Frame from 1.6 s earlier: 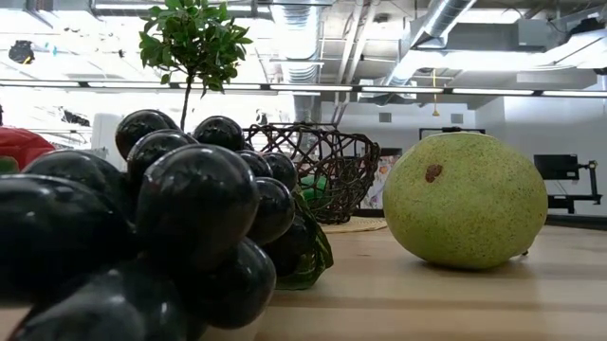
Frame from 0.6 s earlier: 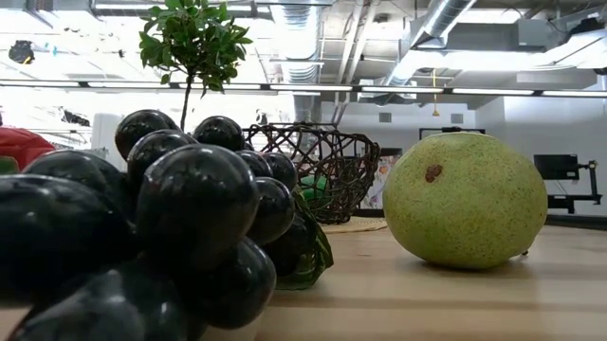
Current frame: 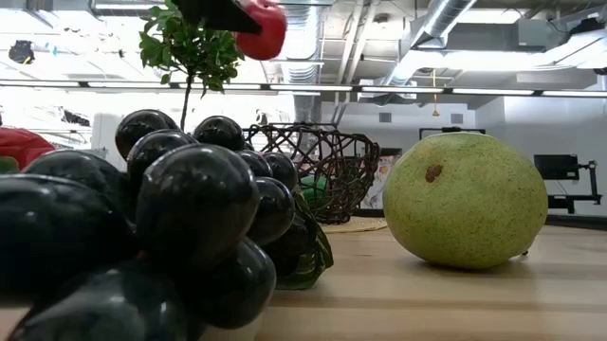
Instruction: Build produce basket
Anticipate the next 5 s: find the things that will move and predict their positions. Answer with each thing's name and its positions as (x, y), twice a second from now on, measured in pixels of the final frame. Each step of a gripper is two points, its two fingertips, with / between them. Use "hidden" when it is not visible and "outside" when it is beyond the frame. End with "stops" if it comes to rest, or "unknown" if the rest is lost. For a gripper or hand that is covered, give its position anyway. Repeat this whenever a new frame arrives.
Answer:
dark red apple: (260, 29) (262, 42) (270, 85) (286, 128) (301, 154) (309, 170) (316, 169) (319, 178) (323, 183) (327, 186) (329, 188)
robot's left gripper: (246, 14)/(257, 29) (234, 8)/(254, 18) (259, 85)/(270, 79) (281, 138)/(291, 132) (293, 143)/(303, 139) (298, 160)/(308, 159) (307, 156)/(319, 156) (310, 153)/(323, 154) (317, 147)/(333, 144) (313, 115)/(314, 87) (342, 49)/(345, 4)
robot's right gripper: outside outside outside outside outside outside outside outside outside (412, 8)/(423, 52) outside/(425, 12)

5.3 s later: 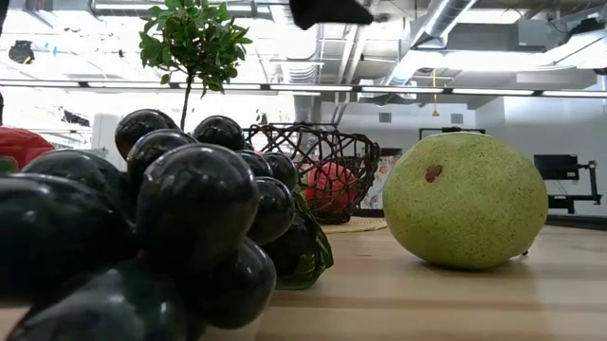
orange-red apple: hidden hidden hidden hidden hidden (559, 206) (559, 206) (559, 206) (550, 204) (541, 203) (550, 206)
robot's left gripper: (370, 20)/outside outside outside outside outside outside outside outside outside outside outside
robot's right gripper: outside outside outside outside outside outside (524, 134)/(523, 136) (548, 163)/(538, 169) (529, 178)/(522, 183) (514, 181)/(512, 183) (487, 172)/(488, 175)

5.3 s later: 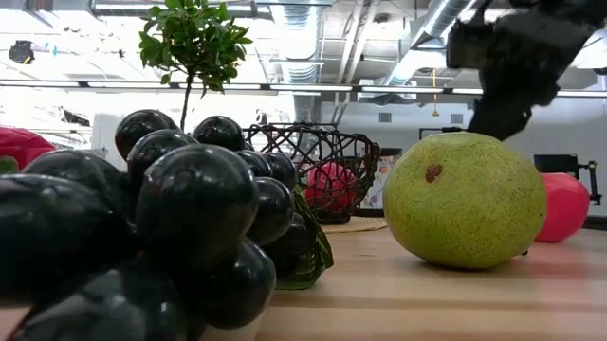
robot's right gripper: (461, 143)/(461, 155) (487, 111)/(479, 123) (520, 108)/(503, 123) outside/(462, 36) outside outside/(487, 7) outside/(506, 8) outside/(505, 33) (516, 6)/(506, 41) (497, 2)/(493, 37) (493, 53)/(497, 75)

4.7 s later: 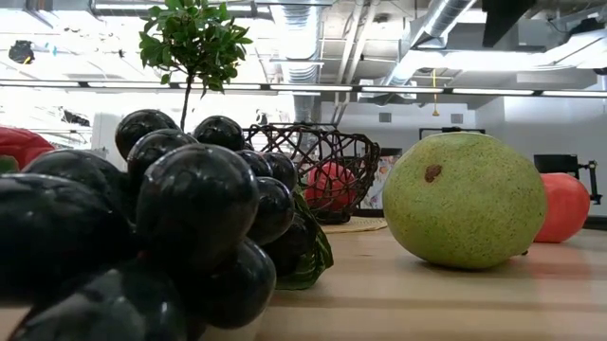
orange-red apple: (555, 207) (555, 207) (555, 207) (555, 207) (555, 207) (555, 207) (547, 206) (518, 166) (471, 36) (448, 2) hidden
robot's left gripper: outside outside outside outside outside outside outside outside (300, 1)/outside outside outside
robot's right gripper: (488, 14)/(491, 47) (508, 59)/(511, 80) (516, 51)/(519, 72) (585, 134)/(565, 134) (541, 156)/(522, 160) (536, 191)/(516, 192) (528, 223)/(518, 216) (507, 179)/(507, 185) (453, 8)/(455, 50) outside/(437, 14) outside

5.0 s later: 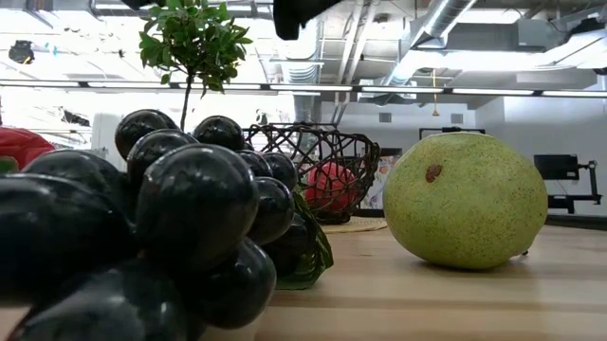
orange-red apple: hidden hidden hidden hidden hidden hidden (321, 0) (294, 27) (268, 54) (247, 78) (242, 92)
robot's left gripper: outside outside outside outside outside outside outside (240, 22)/outside (247, 48)/(261, 23) (253, 93)/(269, 80) (247, 109)/(259, 97)
robot's right gripper: outside outside outside outside outside outside/(374, 28) (396, 24)/(401, 74) (408, 68)/(416, 104) (400, 77)/(412, 109) (400, 77)/(413, 110) (397, 83)/(413, 114)

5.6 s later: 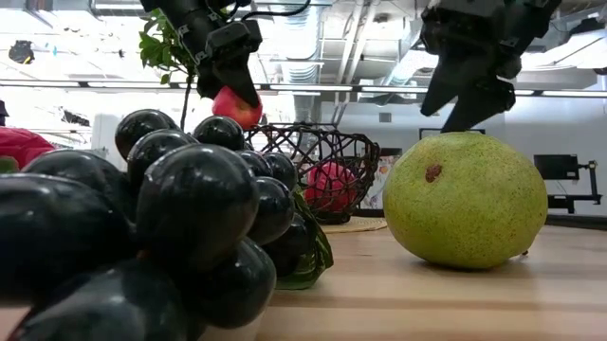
orange-red apple: (237, 108) (241, 123) (240, 126) (236, 145) hidden hidden hidden hidden hidden hidden hidden
robot's left gripper: (246, 116)/(255, 105) (250, 130)/(260, 117) (249, 133)/(261, 125) (244, 144)/(257, 143) (243, 162)/(256, 165) (238, 162)/(251, 168) (264, 126)/(280, 126) (286, 72)/(295, 42) outside outside outside
robot's right gripper: (422, 111)/(442, 136) (427, 117)/(446, 139) (425, 118)/(443, 139) (420, 116)/(437, 137) (421, 116)/(438, 137) (421, 117)/(438, 137) (428, 119)/(444, 140) (501, 143)/(516, 158) outside outside outside

